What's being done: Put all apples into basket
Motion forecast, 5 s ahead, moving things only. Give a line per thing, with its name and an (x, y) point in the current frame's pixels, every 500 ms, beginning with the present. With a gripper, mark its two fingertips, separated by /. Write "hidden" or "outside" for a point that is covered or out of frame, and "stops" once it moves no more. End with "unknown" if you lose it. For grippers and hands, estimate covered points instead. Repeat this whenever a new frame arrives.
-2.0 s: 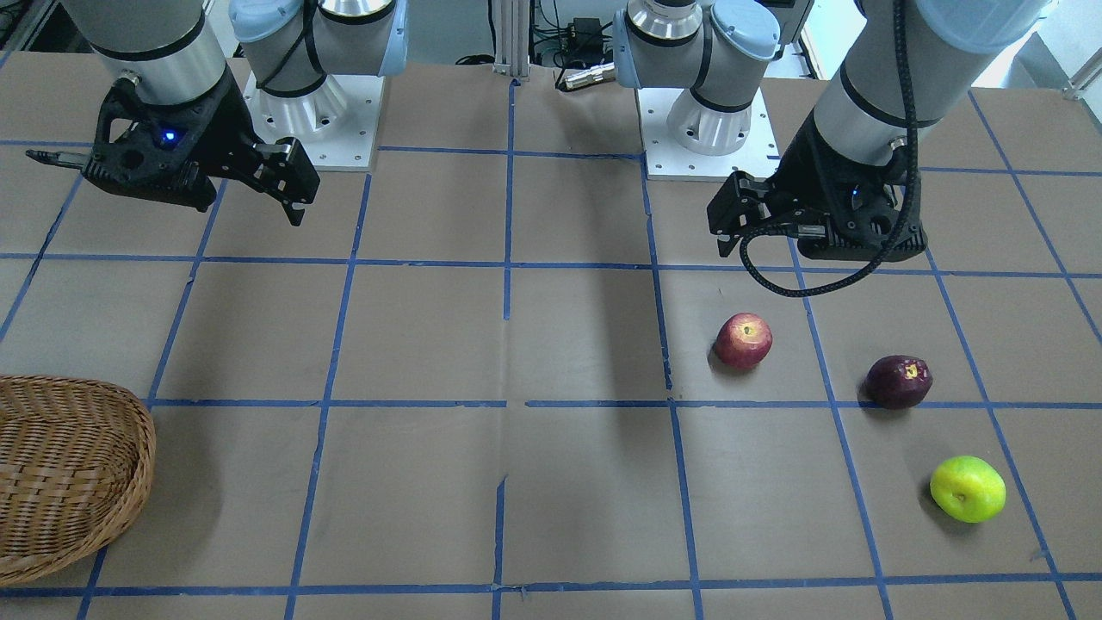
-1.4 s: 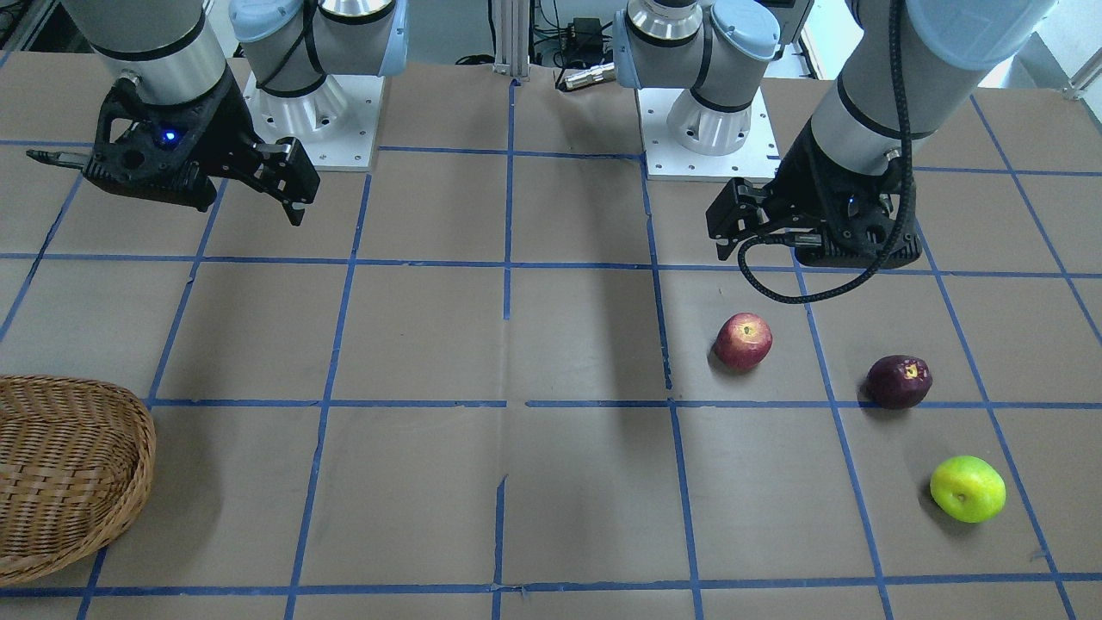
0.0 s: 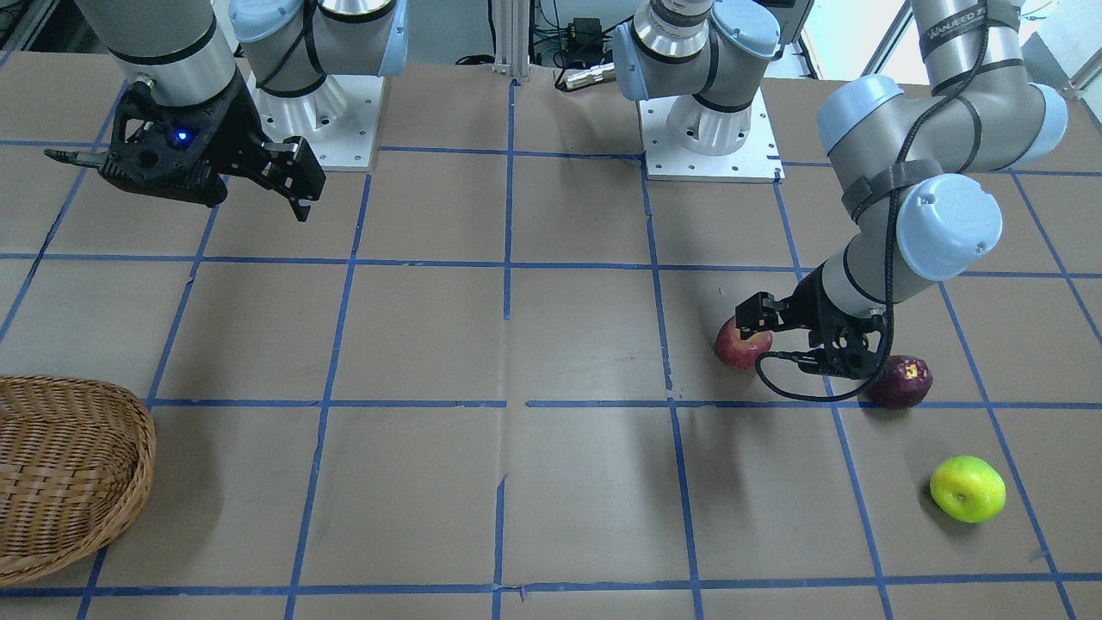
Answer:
red apple: (742, 341) (742, 341) (742, 341) (668, 333) (593, 325) (532, 326) (500, 342) (496, 362) stops
robot's left gripper: (793, 341)/(733, 334) (773, 344)/(717, 338) (768, 347)/(713, 341) (763, 351)/(715, 346) (651, 330)/(603, 329) (552, 324)/(500, 324) (520, 340)/(465, 336) (542, 343)/(477, 341) (773, 351)/(701, 353) (947, 356)/(882, 350) (950, 371)/(891, 363)
robot's right gripper: (301, 216)/(218, 203) (301, 217)/(218, 204) (301, 217)/(218, 204) (301, 216)/(219, 204) (302, 216)/(219, 203) (298, 218)/(215, 204) (302, 223)/(221, 210) (309, 240)/(232, 227) (340, 267)/(267, 255) (447, 316)/(382, 299) (516, 349)/(457, 333)

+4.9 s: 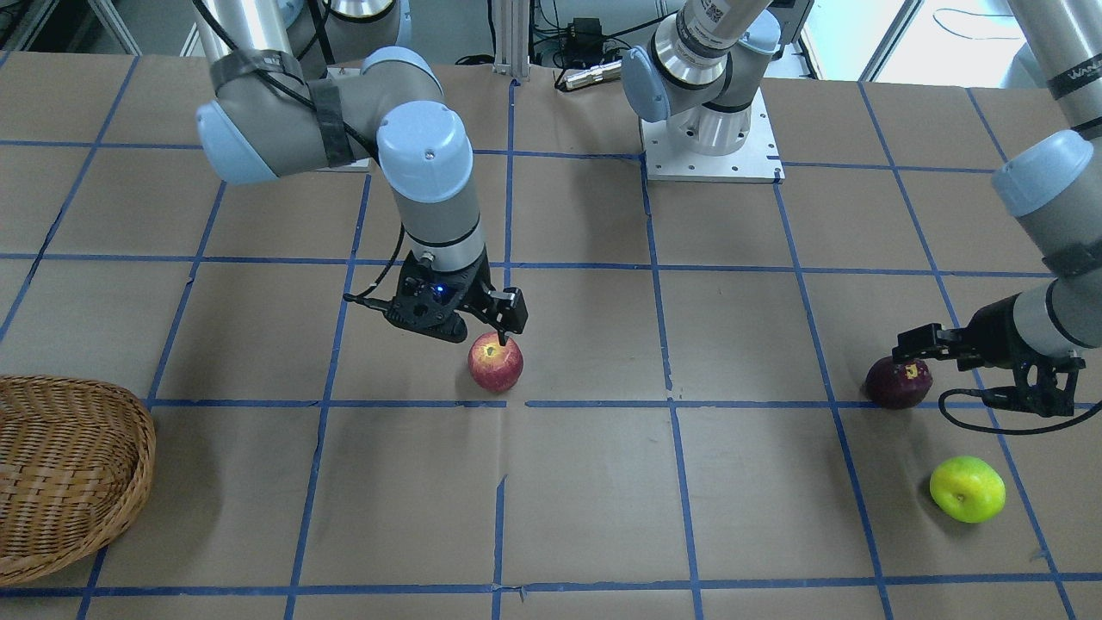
red apple: (496, 362) (496, 362) (481, 364) (464, 367) (320, 375) (158, 395) (96, 425) (35, 454) (15, 467) (24, 468) (24, 468)
dark purple apple: (897, 381) (897, 381) (875, 380) (849, 379) (750, 365) (633, 350) (567, 348) (502, 346) (474, 344) stops
robot's left gripper: (954, 365)/(894, 358) (936, 379)/(879, 370) (927, 381)/(877, 373) (911, 381)/(866, 371) (796, 360)/(748, 349) (613, 341)/(561, 339) (504, 333)/(455, 331) (503, 334)/(446, 333) (591, 352)/(524, 351) (865, 391)/(795, 382) (971, 431)/(900, 416)
robot's right gripper: (504, 342)/(443, 325) (523, 355)/(465, 340) (523, 365)/(467, 351) (513, 377)/(466, 363) (370, 389)/(318, 368) (130, 394)/(64, 378) (20, 420)/outside (20, 471)/outside (43, 474)/outside (43, 471)/outside (137, 402)/(52, 400)

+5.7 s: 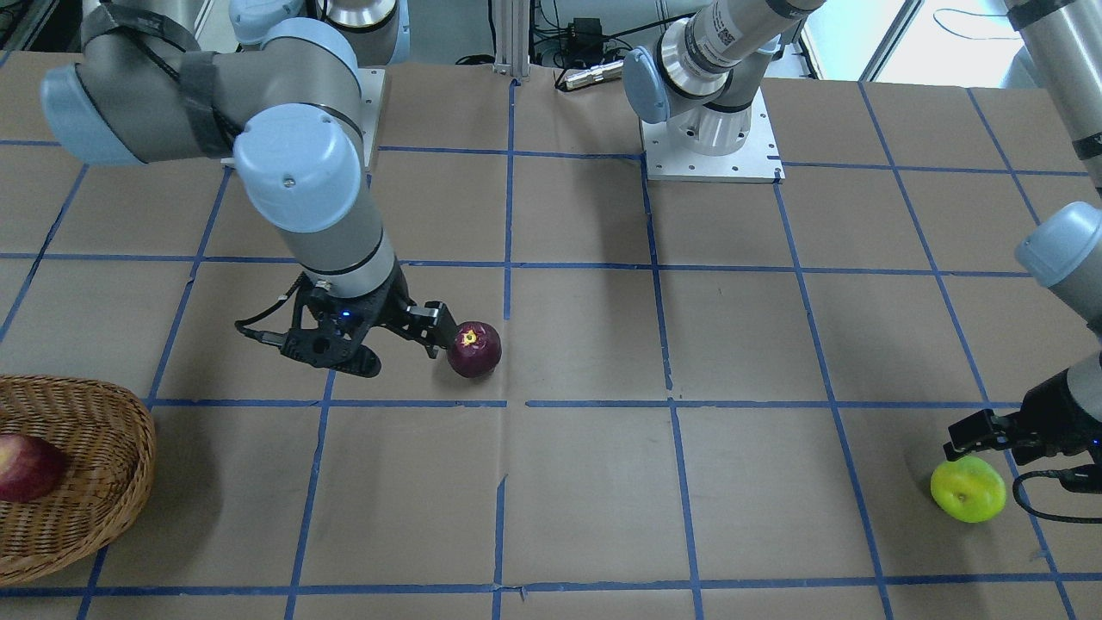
dark purple apple: (474, 348) (474, 348) (474, 348) (474, 348) (465, 354) (450, 364) (281, 372) (86, 379) hidden hidden hidden
green apple: (968, 489) (968, 489) (967, 489) (963, 490) (961, 485) (961, 475) (809, 448) (631, 419) (511, 405) (436, 403) (424, 407)
robot's left gripper: (1012, 457)/(949, 454) (1013, 468)/(953, 467) (1006, 478)/(949, 479) (991, 488)/(940, 489) (991, 491)/(942, 490) (997, 478)/(945, 475) (887, 439)/(831, 426) (657, 404)/(597, 400) (515, 397)/(457, 389) (458, 406)/(405, 386) (454, 413)/(403, 393)
robot's right gripper: (426, 352)/(356, 336) (488, 352)/(426, 332) (501, 352)/(443, 333) (501, 352)/(444, 333) (499, 357)/(448, 339) (485, 363)/(433, 347) (336, 388)/(273, 374) (72, 393)/outside outside outside outside

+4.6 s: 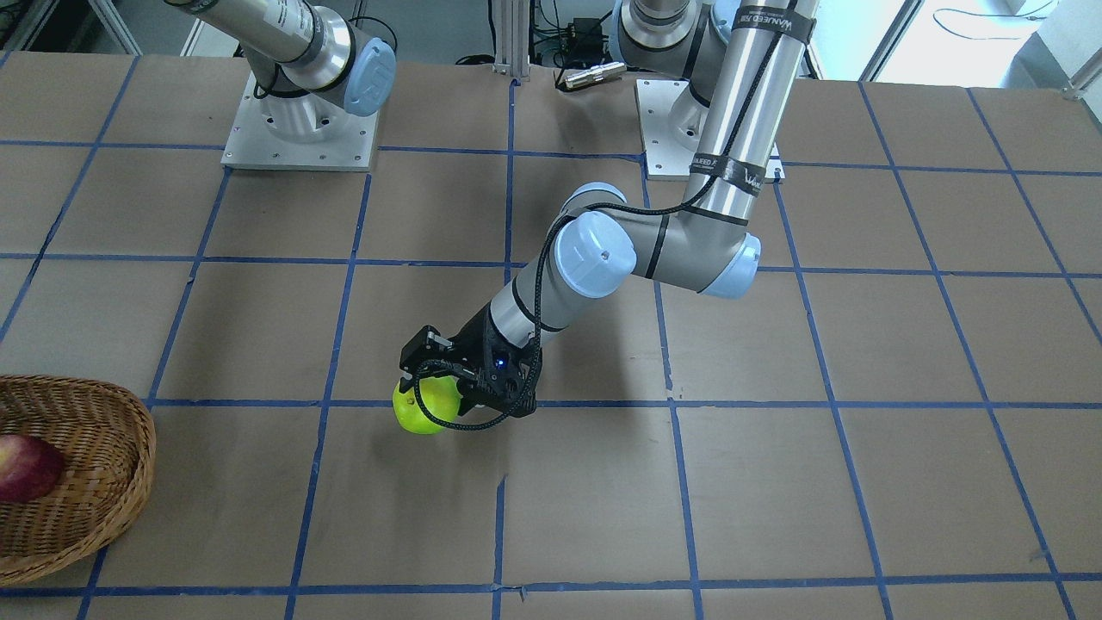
green apple: (425, 403) (424, 408) (423, 413) (422, 417) (422, 417) (422, 418) (422, 418) (423, 418) (424, 417) (427, 415) (400, 414)
robot's left gripper: (456, 408)/(404, 388) (456, 412)/(401, 391) (454, 408)/(397, 386) (474, 397)/(414, 379) (544, 359)/(476, 354) (707, 290)/(631, 291) (789, 212)/(704, 217) (793, 227)/(707, 231) (821, 220)/(732, 228) (828, 235)/(739, 242) (818, 239)/(730, 245)
robot's right gripper: outside outside outside (13, 376)/outside (203, 400)/(121, 388) (333, 433)/(254, 426) (395, 466)/(330, 438) (417, 465)/(363, 428) (430, 455)/(380, 419) (440, 443)/(390, 409) (450, 433)/(401, 402)

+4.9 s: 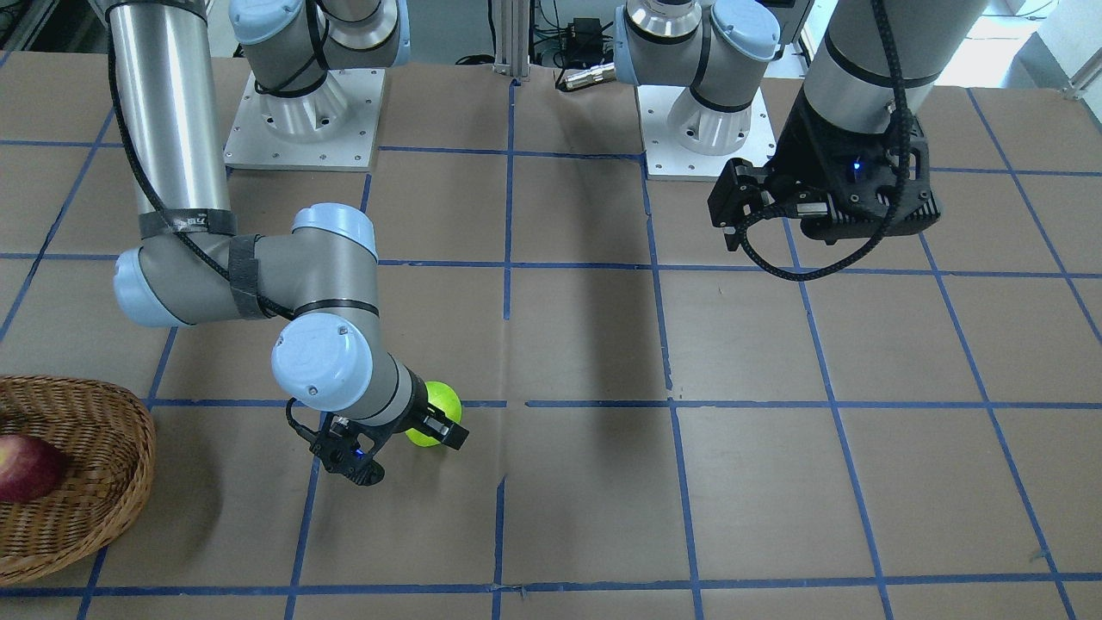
green apple: (429, 413) (330, 414) (231, 415) (154, 430) (78, 445) (38, 460) (47, 476) stops
robot's right gripper: (451, 433)/(401, 401) (422, 438)/(370, 408) (270, 432)/(205, 406) (78, 431)/(0, 414) (67, 453)/outside (54, 485)/outside (55, 445)/outside (51, 314)/outside (125, 234)/(24, 220) (255, 222)/(162, 209) (302, 209)/(215, 201)

